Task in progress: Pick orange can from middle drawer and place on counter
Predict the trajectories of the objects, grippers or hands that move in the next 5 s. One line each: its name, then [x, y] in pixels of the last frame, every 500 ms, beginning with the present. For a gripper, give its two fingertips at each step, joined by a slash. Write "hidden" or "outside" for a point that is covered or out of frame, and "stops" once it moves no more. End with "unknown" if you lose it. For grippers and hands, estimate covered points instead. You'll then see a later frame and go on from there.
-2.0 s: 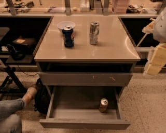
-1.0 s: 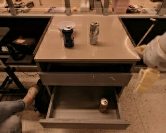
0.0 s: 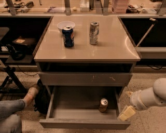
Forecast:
robot gripper with yellow fingers: [119, 119]/[126, 92] [118, 120]/[125, 95] [115, 122]/[120, 97] [101, 115]/[108, 94] [95, 113]/[105, 94] [94, 113]/[106, 94] [94, 110]/[109, 93] [92, 109]/[107, 93] [90, 108]/[106, 94] [92, 104]/[108, 92] [95, 101]/[110, 90]

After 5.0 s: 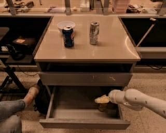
orange can: [103, 105] [103, 105] [103, 105] [103, 104] [103, 104] [102, 104] [100, 105] [97, 106] [99, 105] [102, 101] [105, 94]
robot gripper with yellow fingers: [95, 101]/[110, 90] [99, 109]/[114, 95] [103, 115]/[116, 99] [101, 115]/[115, 100] [99, 116]/[113, 100] [94, 113]/[105, 99] [92, 110]/[99, 99] [93, 108]/[95, 102] [95, 106]/[97, 101] [98, 102]/[100, 96] [101, 95]/[104, 88]

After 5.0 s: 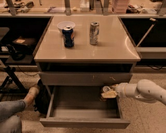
orange can: [105, 94] [109, 95] [119, 87] [134, 74] [148, 62] [138, 53] [136, 50] [136, 40] [120, 40] [104, 39] [99, 39]
slim silver can: [94, 33] [94, 33] [94, 33] [94, 33] [94, 33] [94, 33] [94, 33] [94, 33] [95, 33] [93, 32] [90, 32]
robot gripper with yellow fingers: [101, 95]/[104, 88] [105, 96]/[107, 89] [114, 88]/[117, 81] [127, 77]/[130, 68] [140, 65]/[143, 54] [129, 57]/[134, 46] [128, 54]/[132, 43] [128, 43]/[131, 34] [112, 41]/[116, 34] [97, 40]/[101, 35] [91, 40]/[97, 35]

